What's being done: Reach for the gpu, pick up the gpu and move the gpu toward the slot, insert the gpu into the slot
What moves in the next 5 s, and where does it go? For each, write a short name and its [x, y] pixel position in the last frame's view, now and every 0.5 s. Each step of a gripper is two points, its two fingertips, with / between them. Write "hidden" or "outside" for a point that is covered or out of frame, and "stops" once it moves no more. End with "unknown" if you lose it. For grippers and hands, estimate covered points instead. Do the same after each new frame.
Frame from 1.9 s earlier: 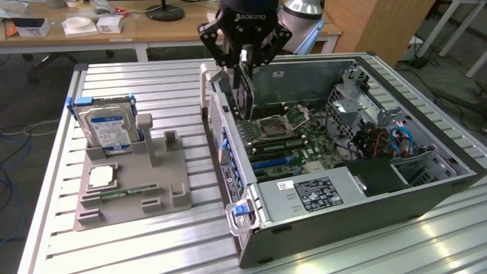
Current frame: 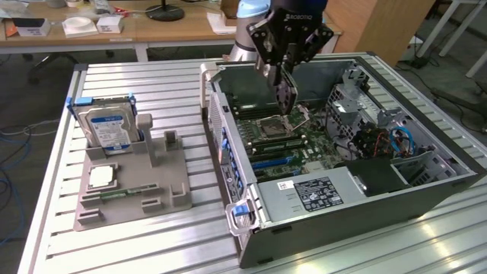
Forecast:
graphics card: [282, 81] [289, 81] [298, 79] [306, 78] [312, 77] [315, 77] [317, 76] stops
gripper: [283, 81]/[274, 82] [292, 81]/[284, 81] [301, 80]/[293, 80] [310, 79]/[302, 80] [318, 78]/[310, 79] [325, 78]/[317, 78] stops

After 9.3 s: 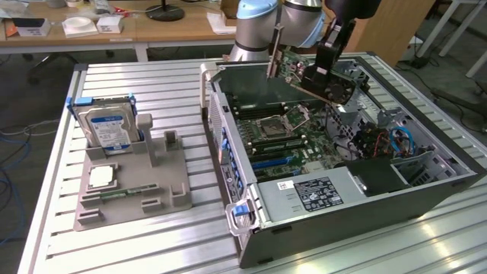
graphics card: [312, 76] [311, 77] [311, 77] [310, 77] [309, 78] [309, 79] [308, 79] [307, 80] [306, 82] stops

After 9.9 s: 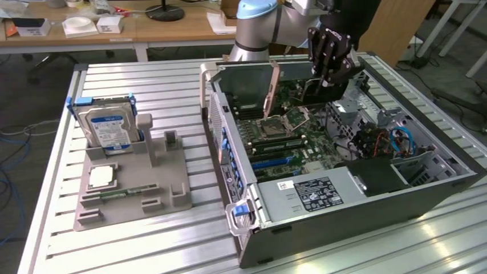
graphics card: [304, 92] [304, 93] [303, 94] [303, 95] [301, 99] [300, 102] [300, 103] [299, 105] [296, 107] [294, 111] [292, 115]
gripper: [316, 88]/[320, 93] [316, 88]/[320, 93] [315, 89]/[320, 95] [315, 91]/[319, 96] [313, 94]/[318, 100] [312, 98]/[316, 103] [311, 100]/[315, 106] [311, 100]/[315, 106] [308, 103]/[312, 109] [306, 107]/[310, 112] [306, 112]/[310, 117]

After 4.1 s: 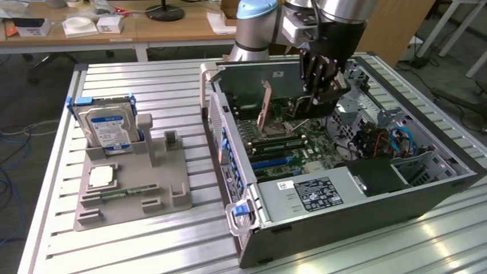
graphics card: [295, 108] [294, 112] [292, 115] [291, 119] [289, 123] [287, 126] [285, 129] [282, 133] [280, 136] [279, 139] [278, 141]
gripper: [308, 104]/[311, 110] [306, 108]/[310, 113] [306, 113]/[310, 118] [304, 116]/[307, 121] [300, 119]/[303, 124] [299, 121]/[302, 127] [296, 125]/[299, 130] [289, 128]/[292, 134] [288, 131]/[291, 137] [287, 134]/[290, 140] [286, 137]/[289, 143]

